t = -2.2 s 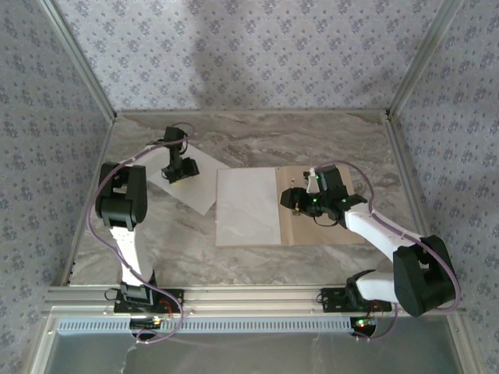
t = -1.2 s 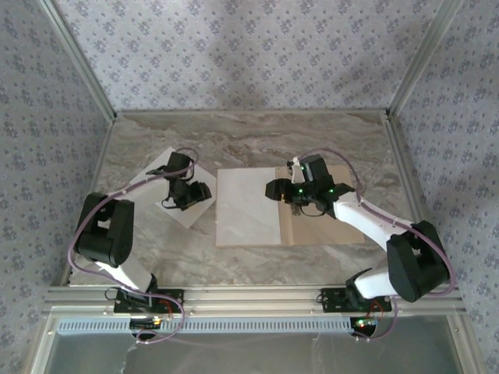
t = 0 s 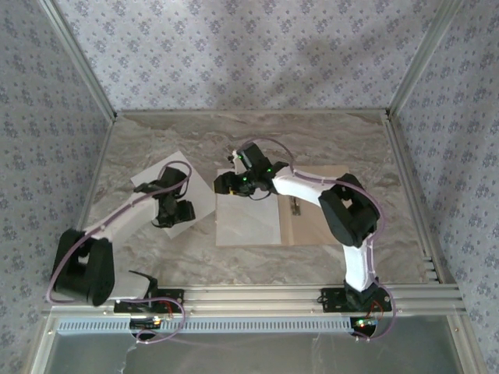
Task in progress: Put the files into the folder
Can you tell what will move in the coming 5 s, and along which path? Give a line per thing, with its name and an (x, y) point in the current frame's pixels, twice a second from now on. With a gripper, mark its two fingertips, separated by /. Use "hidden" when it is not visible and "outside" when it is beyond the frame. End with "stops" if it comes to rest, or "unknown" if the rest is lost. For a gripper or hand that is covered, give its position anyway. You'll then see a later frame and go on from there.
white paper sheet: (175, 193) (175, 193) (170, 196) stops
robot's left gripper: (172, 221)/(188, 217) (189, 213)/(201, 206) (175, 223)/(189, 216) (157, 220)/(176, 209) (139, 223)/(157, 206) (146, 228)/(162, 212) (151, 224)/(166, 208) (154, 221)/(167, 206) (157, 220)/(167, 208) (160, 219)/(167, 210) (163, 217)/(168, 211)
robot's right gripper: (215, 190)/(227, 191) (209, 184)/(220, 185) (209, 186)/(220, 188) (196, 192)/(206, 193) (187, 199)/(198, 200) (186, 201)/(196, 202) (184, 203)/(194, 205) (184, 204)/(194, 205) (183, 204)/(193, 205) (180, 207)/(190, 208) (184, 181)/(194, 183)

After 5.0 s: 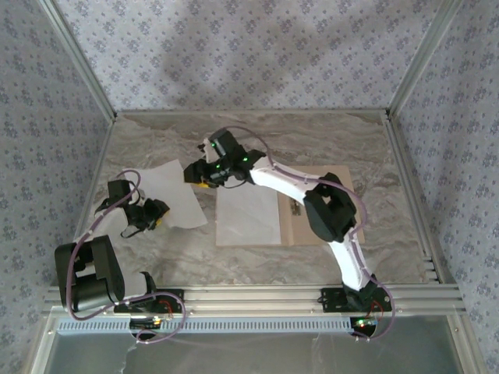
white paper sheet: (168, 196) (167, 193) (181, 182) (210, 175) (232, 170) (241, 159) (249, 147) (255, 136) (257, 131) (261, 134) (262, 143)
robot's left gripper: (163, 217)/(168, 211) (165, 209)/(168, 203) (184, 193)/(188, 188) (207, 179)/(212, 175) (225, 166)/(229, 163) (236, 152)/(239, 149) (240, 137)/(243, 133) (254, 132)/(257, 129) (255, 123)/(258, 120) (249, 134)/(252, 131) (237, 144)/(240, 140)
robot's right gripper: (184, 181)/(194, 184) (227, 174)/(235, 181) (253, 176)/(256, 188) (265, 173)/(264, 189) (270, 174)/(267, 191) (270, 178)/(266, 195) (269, 173)/(264, 190) (266, 157)/(259, 173) (264, 153)/(257, 169) (276, 140)/(265, 156) (291, 141)/(278, 156)

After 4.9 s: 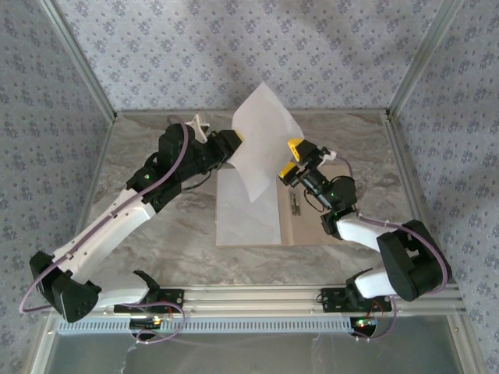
white paper sheet: (263, 140) (258, 152) (257, 159) (258, 160) (258, 166) (273, 165) (285, 170) (297, 177) (289, 178) (271, 188) (293, 207)
tan folder with metal clip: (288, 206) (288, 206) (288, 206) (288, 206) (288, 206) (288, 206) (288, 206) (288, 206) (277, 209) (272, 210) (271, 210)
robot's left gripper: (239, 141)/(242, 137) (230, 151)/(232, 147) (228, 157)/(230, 153) (227, 156)/(230, 152) (217, 165)/(228, 150) (208, 173)/(223, 161) (225, 197)/(239, 188) (233, 217)/(247, 208) (221, 224)/(233, 214) (199, 228)/(213, 217) (209, 214)/(224, 205)
robot's right gripper: (290, 141)/(277, 156) (287, 144)/(278, 157) (282, 150)/(277, 158) (278, 152)/(277, 155) (279, 156)/(279, 156) (276, 159)/(276, 159) (288, 166)/(288, 166) (299, 175)/(299, 175) (290, 177)/(290, 177) (275, 177)/(275, 177) (309, 196)/(309, 196)

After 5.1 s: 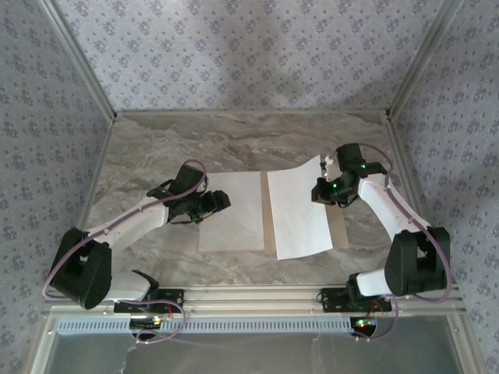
white paper sheet: (299, 211) (302, 211) (304, 208) (300, 207) (297, 208) (295, 209) (294, 208) (294, 207) (294, 206) (291, 206) (288, 206)
tan folder with metal clip: (271, 210) (271, 210) (269, 210) (264, 209) (259, 208) (255, 208) stops
robot's left gripper: (212, 214)/(227, 205) (221, 221)/(235, 214) (211, 222)/(225, 214) (208, 220)/(222, 212) (203, 220)/(217, 211) (196, 219)/(210, 210) stops
robot's right gripper: (312, 199)/(313, 199) (317, 202)/(317, 202) (320, 198)/(320, 198) (313, 199)/(313, 199) (313, 200)/(313, 200) (310, 201)/(310, 201) (309, 201)/(309, 201) (304, 202)/(304, 202) (308, 202)/(308, 202) (306, 200)/(306, 200) (302, 200)/(303, 200)

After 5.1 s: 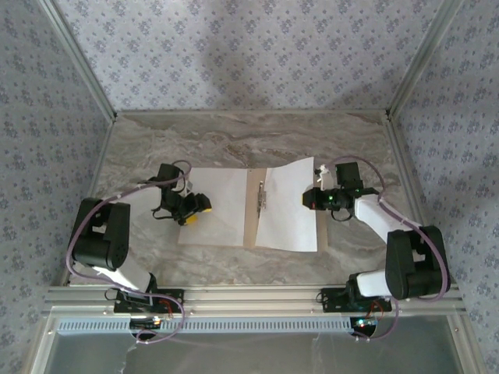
robot's right gripper: (301, 200)/(302, 200) (301, 198)/(301, 198) (301, 199)/(301, 199) (302, 200)/(302, 200) (300, 200)/(307, 202) (300, 200)/(312, 203) (301, 199)/(313, 203) (301, 198)/(314, 202) (305, 196)/(319, 200) (304, 197)/(318, 202) (305, 200)/(322, 205)

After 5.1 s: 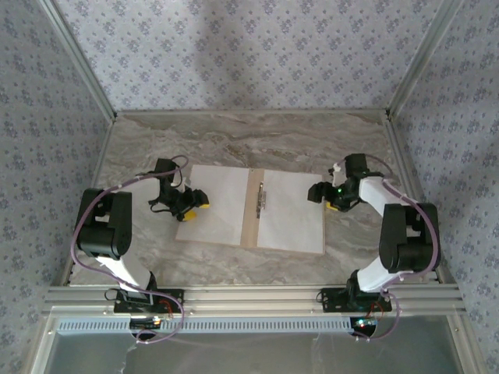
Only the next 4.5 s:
robot's left gripper: (195, 216)/(207, 207) (195, 216)/(207, 207) (187, 217)/(204, 207) (185, 228)/(202, 219) (190, 232)/(207, 223) (195, 204)/(213, 197) (234, 175)/(250, 174) (256, 176)/(271, 176) (263, 181)/(277, 183) (264, 189)/(279, 192)
robot's right gripper: (309, 199)/(326, 205) (312, 190)/(327, 196) (306, 192)/(321, 198) (305, 191)/(319, 197) (305, 190)/(319, 196) (303, 187)/(317, 194) (299, 184)/(311, 193) (300, 183)/(310, 194) (300, 185)/(310, 196) (300, 186)/(310, 199)

